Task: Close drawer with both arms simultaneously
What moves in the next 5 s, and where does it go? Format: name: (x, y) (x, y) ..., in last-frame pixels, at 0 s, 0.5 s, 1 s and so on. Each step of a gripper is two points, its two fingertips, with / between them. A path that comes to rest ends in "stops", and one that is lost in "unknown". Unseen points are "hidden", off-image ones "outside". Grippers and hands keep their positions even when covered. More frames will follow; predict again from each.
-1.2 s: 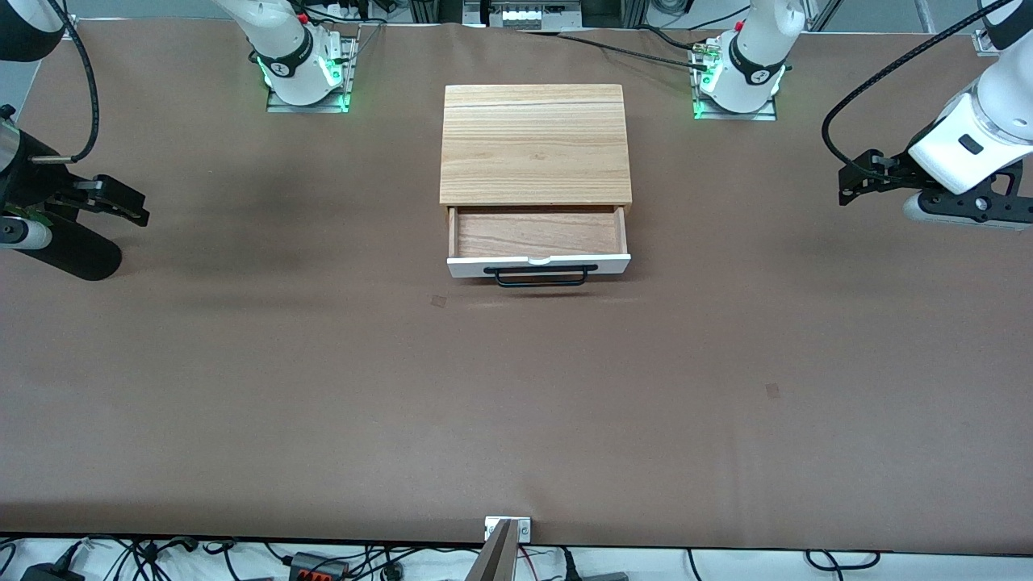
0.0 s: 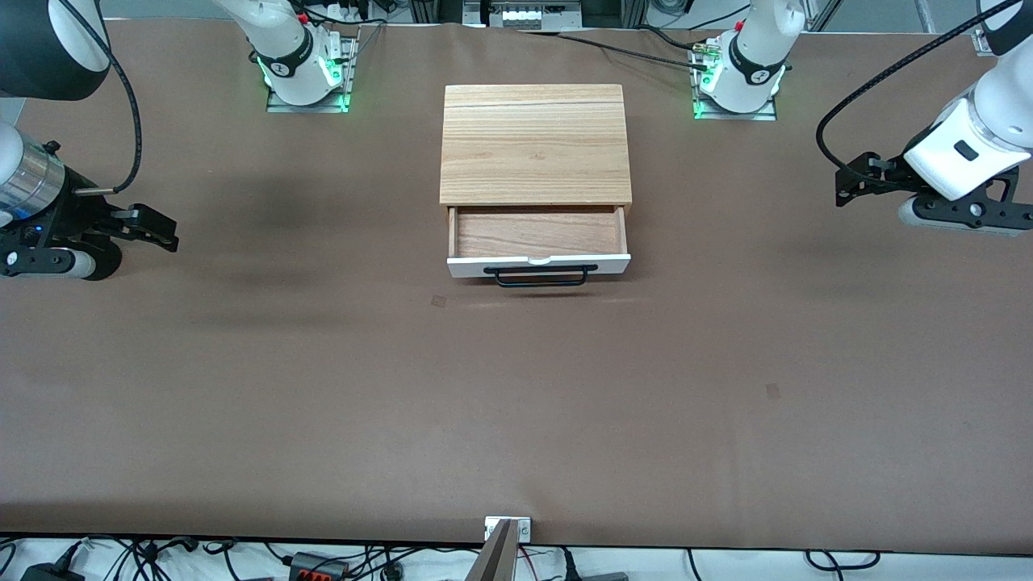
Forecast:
white-front wooden drawer: (537, 216) (537, 216) (537, 216) (537, 216) (537, 216) (537, 216) (537, 212) (536, 206) (536, 194) (536, 181) (536, 170)
robot's left gripper: (837, 202)/(902, 209) (810, 214)/(870, 224) (740, 267)/(790, 279) (679, 311)/(723, 321) (601, 319)/(640, 328) (574, 296)/(611, 306) (574, 269)/(610, 279) (574, 259)/(611, 270) (576, 244)/(611, 255) (577, 231)/(612, 243) (579, 223)/(614, 234)
robot's right gripper: (110, 246)/(173, 247) (110, 246)/(172, 247) (198, 291)/(253, 286) (286, 306)/(331, 301) (339, 320)/(381, 315) (390, 315)/(431, 307) (418, 303)/(458, 294) (421, 268)/(459, 259) (423, 259)/(460, 250) (426, 242)/(463, 233) (425, 229)/(462, 220)

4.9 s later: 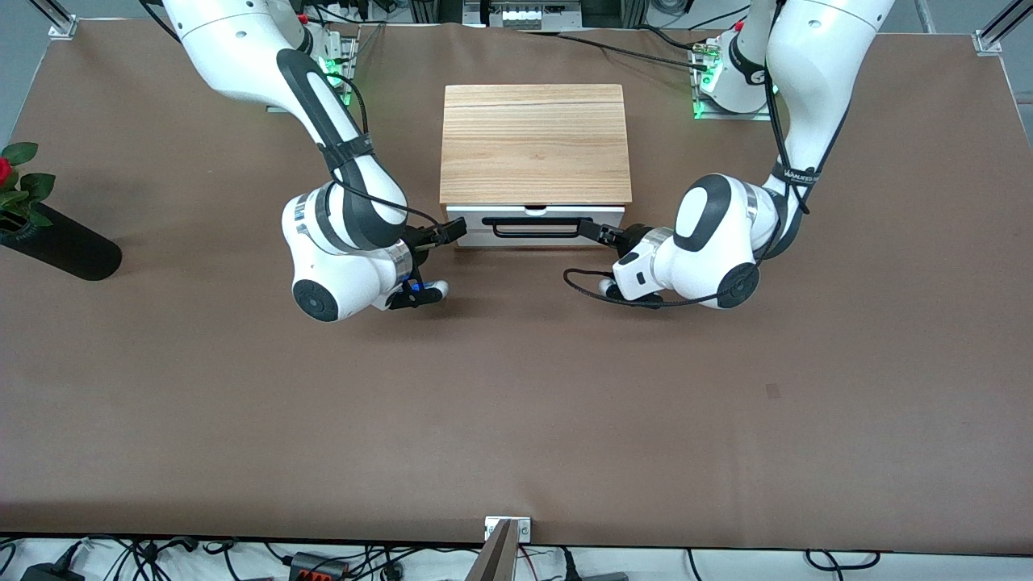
robot's left gripper: (578, 225)/(614, 236) (580, 216)/(615, 227) (581, 214)/(616, 225) (611, 227)/(649, 244) (706, 265)/(756, 283) (787, 268)/(852, 283) (837, 240)/(904, 248) (855, 209)/(921, 216) (847, 208)/(913, 217) stops
robot's right gripper: (425, 231)/(461, 222) (428, 225)/(464, 216) (429, 224)/(465, 215) (423, 240)/(459, 232) (349, 298)/(387, 291) (197, 321)/(245, 319) (91, 320)/(143, 325) (43, 294)/(102, 302) (58, 244)/(124, 246) (51, 231)/(113, 234) (63, 215)/(125, 217)

